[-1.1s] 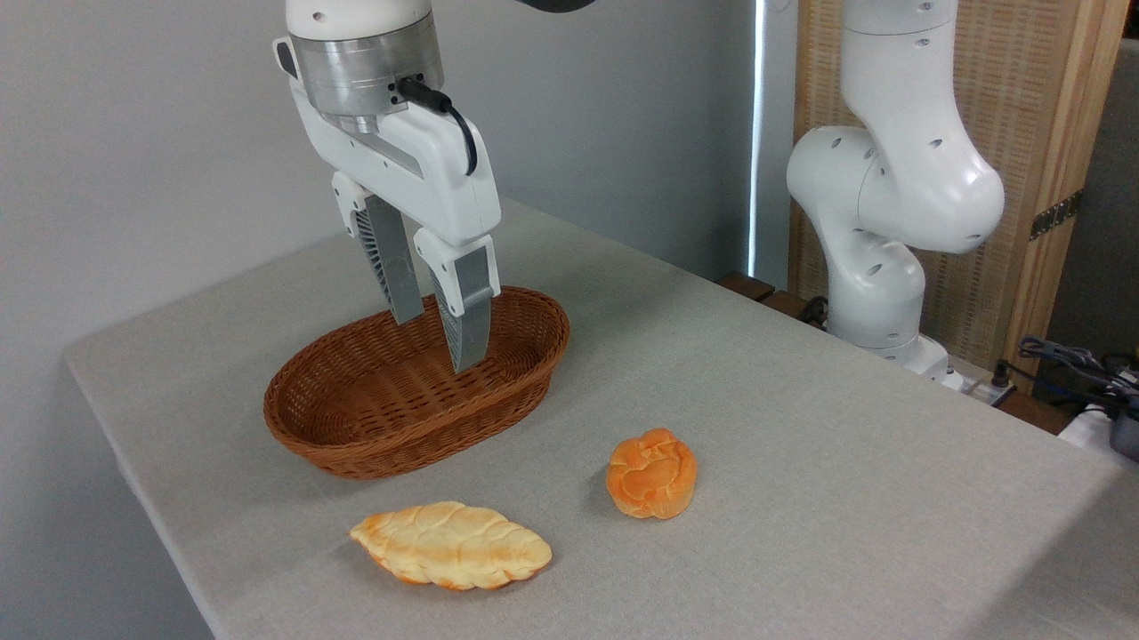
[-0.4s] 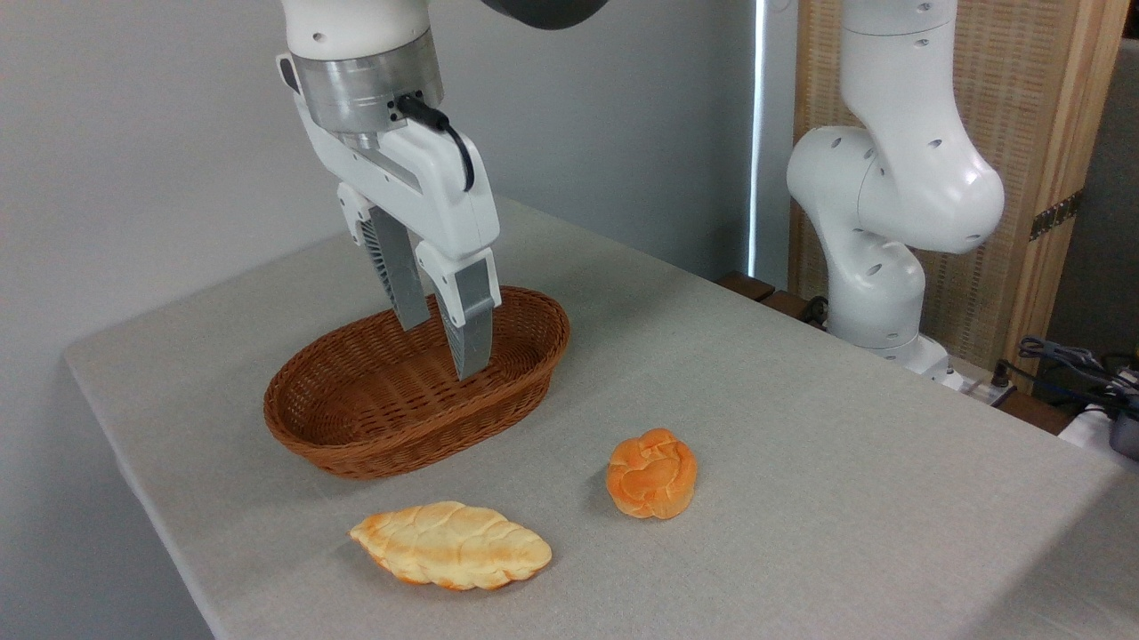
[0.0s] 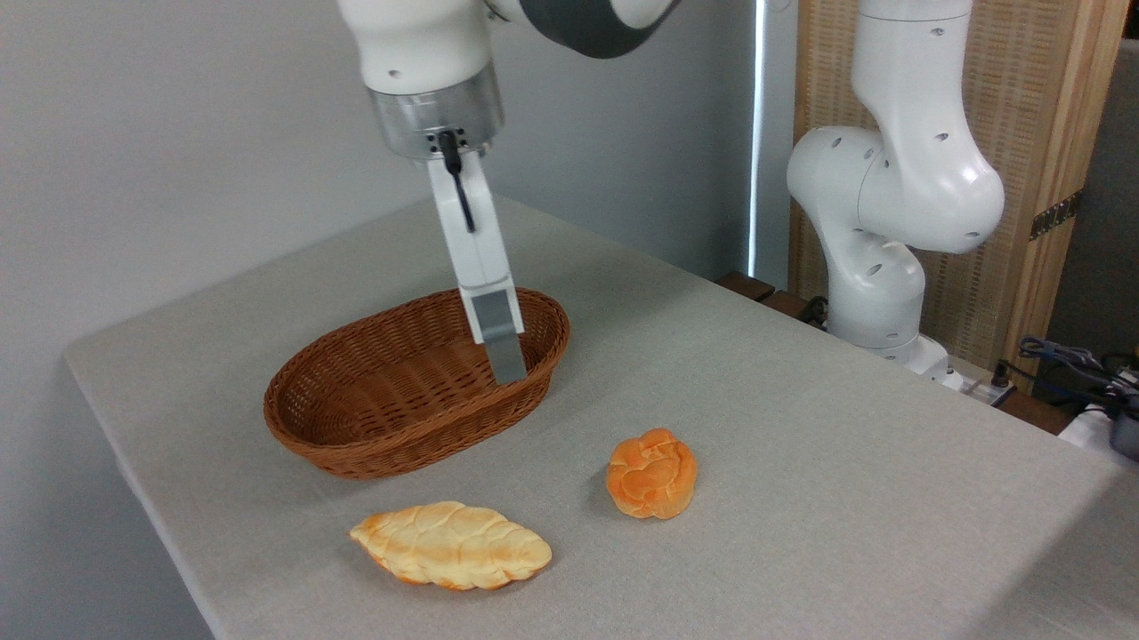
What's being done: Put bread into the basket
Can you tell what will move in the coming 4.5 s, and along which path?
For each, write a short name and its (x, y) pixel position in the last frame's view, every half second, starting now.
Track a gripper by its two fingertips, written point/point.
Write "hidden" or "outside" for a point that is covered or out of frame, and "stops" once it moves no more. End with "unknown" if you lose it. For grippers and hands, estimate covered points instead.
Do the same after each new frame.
round orange bread roll: (651, 473) (651, 473) (654, 473) (658, 473) (630, 449) (524, 380) (409, 347) (376, 374) (388, 385) (399, 396)
robot gripper: (511, 380)/(498, 334) (572, 444)/(561, 391) (606, 470)/(600, 417) (634, 486)/(634, 436) (624, 469)/(624, 426) (524, 396)/(519, 363) (414, 362)/(400, 332) (395, 378)/(365, 347) (435, 364)/(386, 329) (475, 350)/(408, 311)

